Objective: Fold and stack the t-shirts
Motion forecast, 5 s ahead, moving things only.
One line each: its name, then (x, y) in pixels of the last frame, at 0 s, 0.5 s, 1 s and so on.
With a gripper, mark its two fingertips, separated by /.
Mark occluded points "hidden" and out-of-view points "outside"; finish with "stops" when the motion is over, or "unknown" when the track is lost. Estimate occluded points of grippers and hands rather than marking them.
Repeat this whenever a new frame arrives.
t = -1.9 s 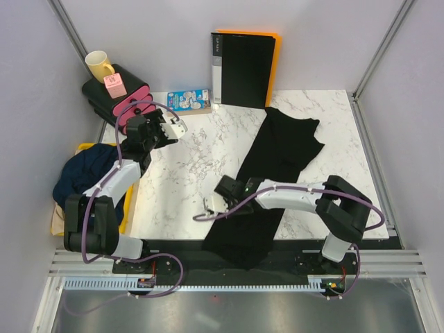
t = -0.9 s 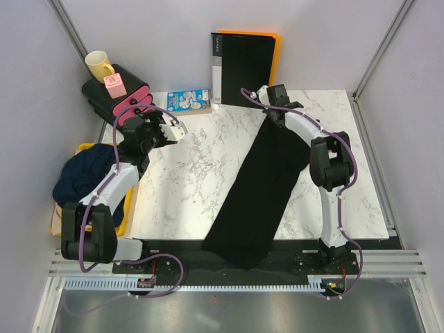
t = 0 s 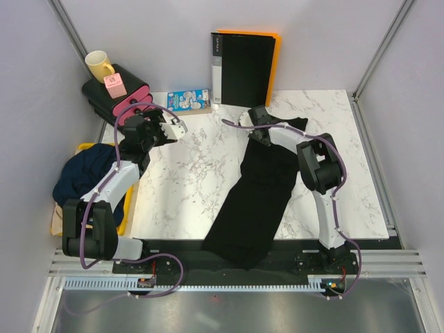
black t-shirt: (259, 188) (253, 190) (243, 180) (240, 175) stops
robot's left gripper: (151, 109)/(162, 127) (151, 107)/(161, 126) (151, 103)/(161, 121) (152, 102)/(162, 121) (153, 103)/(163, 122) (182, 149)/(181, 170) (199, 189)/(196, 210) (206, 209)/(199, 231) (208, 211)/(202, 231) (204, 195)/(199, 220) (201, 229)/(191, 250)
robot's right gripper: (270, 139)/(270, 139) (251, 148)/(251, 148) (239, 127)/(239, 127) (241, 118)/(241, 118) (240, 113)/(240, 113) (263, 192)/(263, 175) (279, 219)/(272, 197) (276, 227)/(263, 210) (254, 224)/(249, 201) (257, 225)/(258, 201) (273, 241)/(261, 220)

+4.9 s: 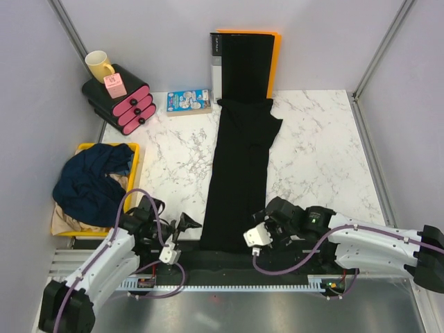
black t-shirt: (240, 174) (240, 174) (240, 174) (240, 174) (240, 173) (240, 171) (240, 168) (242, 161) (243, 153) (243, 148) (244, 146)
robot's left gripper: (201, 227)/(192, 249) (206, 224)/(196, 245) (211, 226)/(203, 245) (212, 226)/(204, 245) (210, 227)/(210, 227) (210, 222)/(210, 222) (208, 219)/(208, 219) (209, 210)/(209, 210) (214, 193)/(214, 193) (220, 176)/(220, 176) (225, 157)/(225, 157)
robot's right gripper: (271, 239)/(261, 217) (269, 247)/(254, 231) (263, 248)/(249, 231) (264, 248)/(250, 231) (260, 244)/(253, 235) (256, 235)/(256, 235) (251, 225)/(251, 225) (258, 211)/(258, 211) (259, 195)/(259, 195) (260, 175)/(260, 175) (262, 160)/(262, 160)

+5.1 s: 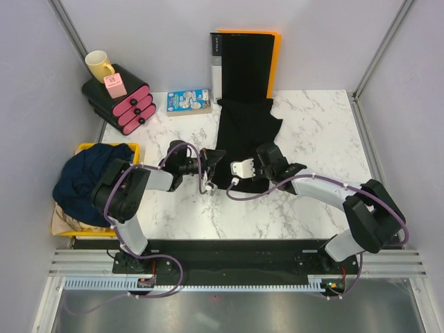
robot's left gripper: (226, 153)/(226, 153) (228, 142)/(224, 154) (225, 136)/(222, 148) (224, 137)/(221, 148) (224, 136)/(221, 147) (224, 136)/(221, 147) (223, 133)/(221, 144) (223, 133)/(221, 143) (222, 137)/(219, 147) (219, 144)/(216, 155) (217, 148)/(214, 159)
robot's right gripper: (262, 158)/(262, 158) (262, 156)/(261, 137) (273, 149)/(277, 128) (264, 159)/(265, 140) (267, 188)/(266, 173) (263, 175)/(263, 164) (262, 166)/(262, 166) (262, 157)/(262, 157) (263, 152)/(263, 152) (263, 143)/(269, 128) (265, 135)/(269, 126)

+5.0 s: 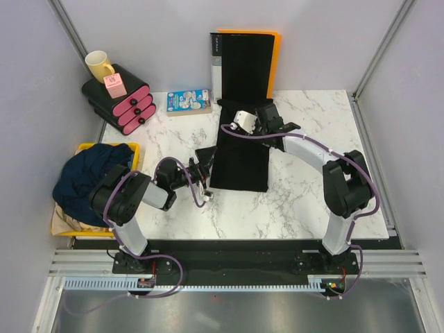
robot's left gripper: (217, 148)/(214, 159) (217, 149)/(214, 160) (218, 149)/(215, 160) (209, 150)/(207, 162) (215, 185)/(208, 203) (220, 179)/(212, 196) (218, 170)/(210, 185) (217, 173)/(209, 186) (218, 186)/(213, 191) (220, 188)/(220, 188) (224, 174)/(214, 186)
robot's right gripper: (264, 138)/(268, 128) (261, 151)/(264, 143) (267, 137)/(268, 134) (271, 146)/(276, 131) (269, 202)/(267, 184) (259, 193)/(259, 177) (258, 190)/(257, 173) (258, 190)/(256, 174) (257, 189)/(256, 177) (258, 188)/(258, 186) (258, 190)/(258, 183)

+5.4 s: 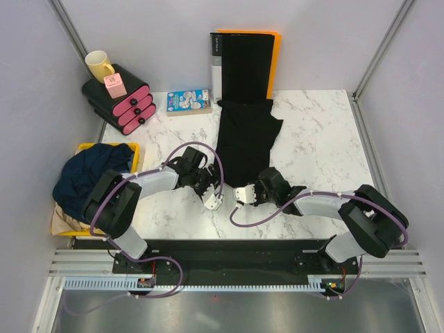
black t-shirt: (245, 144) (245, 144) (245, 144) (239, 149) (235, 160) (231, 174) (234, 174) (238, 168) (238, 167) (236, 165) (234, 163)
robot's left gripper: (222, 176)/(213, 188) (219, 182)/(210, 195) (226, 169)/(217, 181) (216, 184)/(216, 184) (209, 192)/(209, 192) (205, 208)/(205, 208) (217, 180)/(217, 180) (217, 167)/(217, 167) (214, 161)/(214, 161) (213, 154)/(213, 154) (211, 151)/(211, 151)
robot's right gripper: (258, 190)/(258, 183) (258, 189)/(257, 182) (258, 189)/(257, 182) (257, 188)/(257, 188) (255, 195)/(255, 195) (255, 204)/(255, 204) (259, 189)/(259, 189) (255, 150)/(255, 150) (251, 143)/(251, 143) stops

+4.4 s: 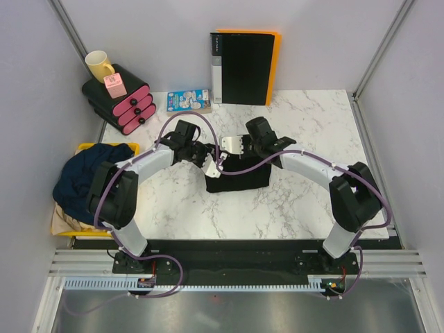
black t-shirt: (237, 165) (234, 163) (234, 162) (233, 161) (231, 159) stops
robot's left gripper: (214, 155)/(214, 155) (212, 151)/(212, 151) (212, 150)/(212, 150) (211, 152)/(211, 152) (207, 141)/(208, 145) (192, 124)/(201, 143) (209, 139)/(209, 139) (219, 139)/(219, 139) (208, 140)/(208, 140) (193, 123)/(204, 140) (170, 104)/(187, 122)
robot's right gripper: (250, 142)/(250, 142) (250, 142)/(250, 142) (251, 142)/(251, 142) (251, 140)/(251, 140) (249, 141)/(255, 134) (256, 134)/(264, 127) (243, 130)/(243, 130) (243, 137)/(243, 137) (245, 135)/(246, 134) (245, 127)/(248, 123) (238, 152)/(240, 150)

